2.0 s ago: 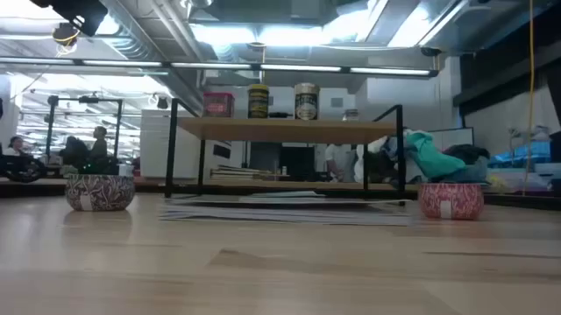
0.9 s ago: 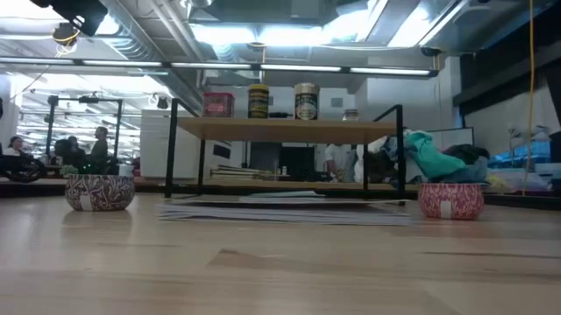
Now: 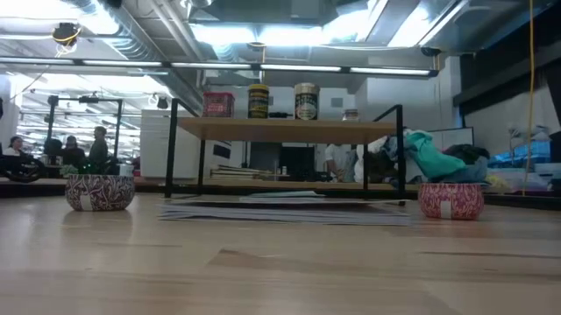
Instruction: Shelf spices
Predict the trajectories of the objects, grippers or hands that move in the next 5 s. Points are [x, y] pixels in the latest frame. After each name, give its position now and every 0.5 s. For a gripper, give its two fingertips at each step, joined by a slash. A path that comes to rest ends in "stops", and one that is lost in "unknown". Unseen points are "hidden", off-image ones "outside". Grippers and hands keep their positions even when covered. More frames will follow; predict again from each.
robot's right gripper: outside outside outside outside outside outside [344, 20]/[346, 22] [343, 29]/[351, 30] [348, 45]/[353, 47] [347, 76]/[350, 80] [346, 103]/[349, 106]

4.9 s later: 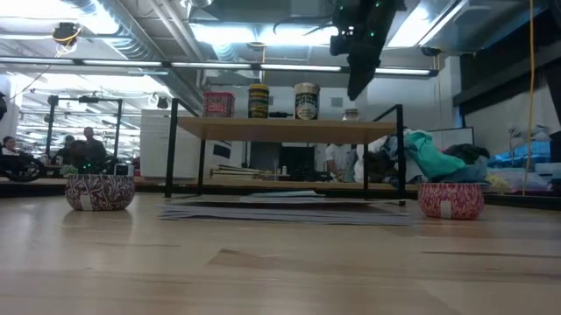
small corked glass spice jar: [351, 121] [351, 121] [351, 121] [351, 121] [352, 120] [351, 116] [350, 110] [348, 94] [339, 37] hidden hidden
robot's right gripper: [347, 97]/[349, 101] [347, 114]/[350, 116] [349, 115]/[352, 118] [350, 115]/[351, 117] [350, 116]/[351, 119] [348, 116]/[349, 118] [346, 113]/[346, 112] [350, 91]/[350, 90] [344, 27]/[345, 28] outside outside

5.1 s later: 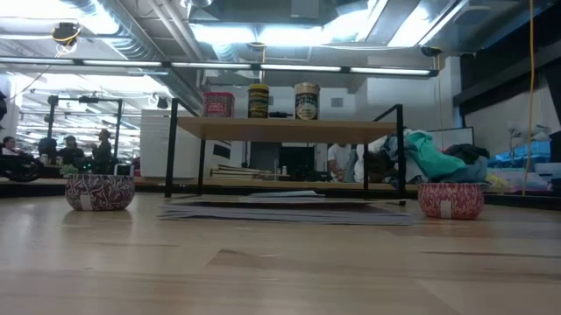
small corked glass spice jar: hidden [289, 12] [280, 84] [270, 126] [269, 151] [271, 172] [271, 175] stops
robot's right gripper: outside outside/[292, 4] [289, 67]/[279, 73] [274, 110]/[265, 112] [273, 133]/[265, 134] [275, 157]/[266, 156] [275, 156]/[265, 156] [275, 156]/[261, 155] [259, 83]/[247, 85] [277, 19]/[276, 13] [298, 52]/[302, 46]

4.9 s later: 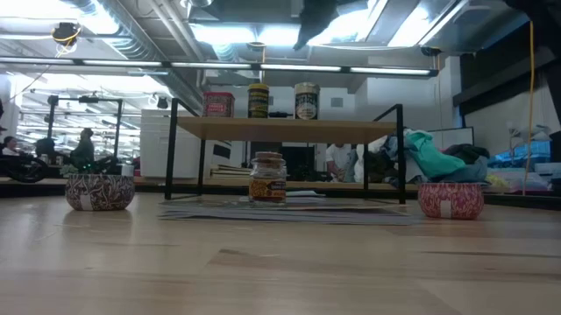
black-labelled furikake seasoning jar: [307, 107] [307, 107] [307, 107] [307, 107] [307, 107] [307, 107] [307, 107] [307, 107] [307, 106] [302, 89] [295, 58]
robot's right gripper: [295, 48]/[298, 42] [300, 54]/[305, 48] [297, 56]/[301, 54] [300, 59]/[305, 55] [309, 70]/[311, 77] [309, 79]/[310, 88] [303, 82]/[305, 92] [297, 95]/[300, 102] [302, 99]/[303, 105] [302, 93]/[303, 99] [292, 45]/[291, 52]

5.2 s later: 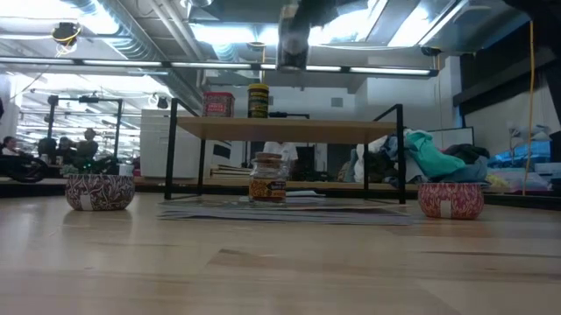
black-labelled furikake seasoning jar: [293, 38] [301, 21] [298, 50] [288, 29] [279, 9] [322, 1] [333, 31] [335, 106] [335, 138] [317, 136] [308, 147]
robot's right gripper: [292, 27]/[289, 36] outside/[294, 11] [291, 35]/[290, 53] [278, 48]/[285, 62] outside/[275, 0] outside outside/[333, 21] [319, 98]/[336, 102] [320, 118]/[335, 123] [298, 120]/[316, 127] [286, 113]/[305, 126]

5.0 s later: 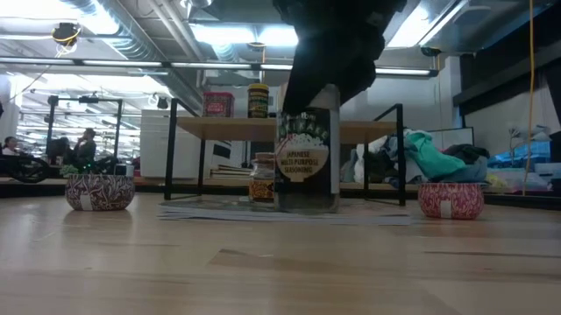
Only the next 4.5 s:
robot's left gripper: outside outside outside outside outside outside [209, 5]/[216, 7] [217, 38]/[224, 41] [218, 56]/[224, 57] [224, 75]/[229, 75]
robot's right gripper: [286, 113]/[305, 126] [282, 100]/[300, 114] [276, 81]/[294, 98] [267, 41]/[284, 62] outside outside outside outside outside outside

